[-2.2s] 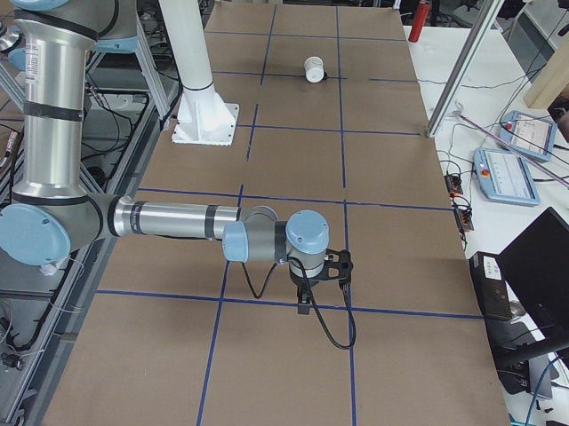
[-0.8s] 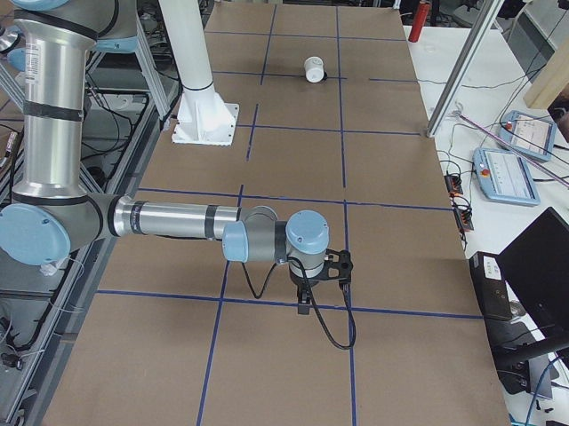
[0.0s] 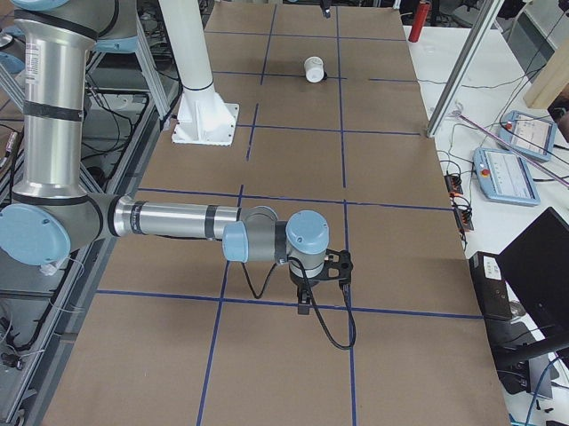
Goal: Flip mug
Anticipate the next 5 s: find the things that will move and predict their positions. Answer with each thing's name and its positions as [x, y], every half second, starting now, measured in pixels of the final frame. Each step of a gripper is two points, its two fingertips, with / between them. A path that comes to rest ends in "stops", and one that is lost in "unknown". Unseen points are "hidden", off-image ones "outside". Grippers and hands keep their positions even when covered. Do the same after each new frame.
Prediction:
white mug: [314, 69] [314, 69] [314, 69] [314, 69] [314, 69] [314, 69] [314, 69] [314, 69] [314, 68] [318, 71] [327, 82]
robot's left gripper: [324, 20]/[327, 22] [322, 33]/[327, 30] [318, 44]/[322, 38] [315, 56]/[316, 48] [315, 63]/[315, 54] [318, 66]/[318, 58] [316, 69]/[316, 60] [315, 70]/[315, 64] [315, 68]/[315, 67] [318, 67]/[319, 66] [331, 76]/[332, 76]

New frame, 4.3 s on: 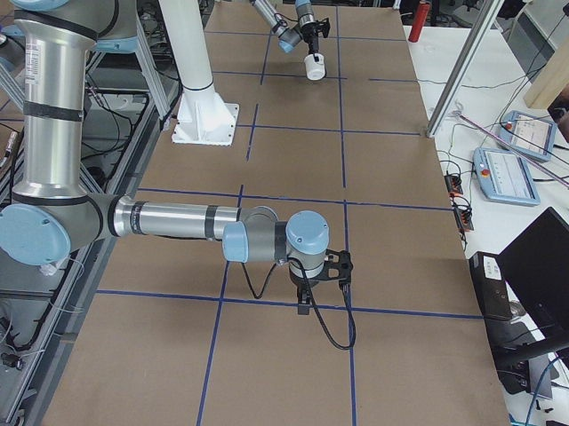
white mug: [315, 67] [324, 78] [332, 89] [329, 106] [322, 118] [319, 119] [316, 120] stops
robot's left gripper: [316, 66]/[316, 65] [325, 70]/[325, 70] [340, 90]/[341, 90] [335, 116]/[335, 116] [327, 122]/[327, 123] [325, 123]/[325, 124] [319, 127]/[319, 128] [316, 129]/[316, 130] [315, 127]/[317, 131] [313, 118]/[321, 131] [319, 96]/[326, 108]

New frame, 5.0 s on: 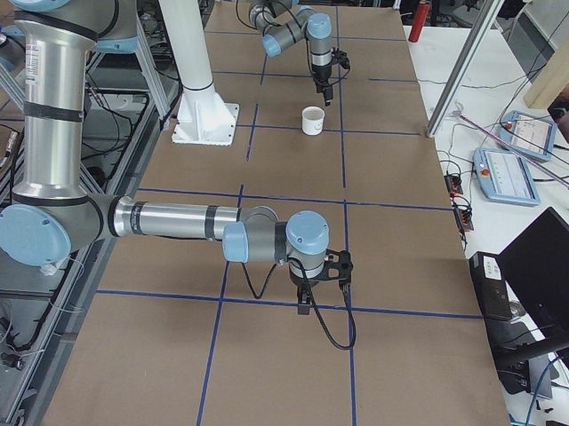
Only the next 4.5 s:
robot's left gripper: [319, 95]/[326, 107] [330, 62]/[336, 72] [340, 27]/[342, 38] [328, 6]/[325, 15] outside outside outside outside outside outside

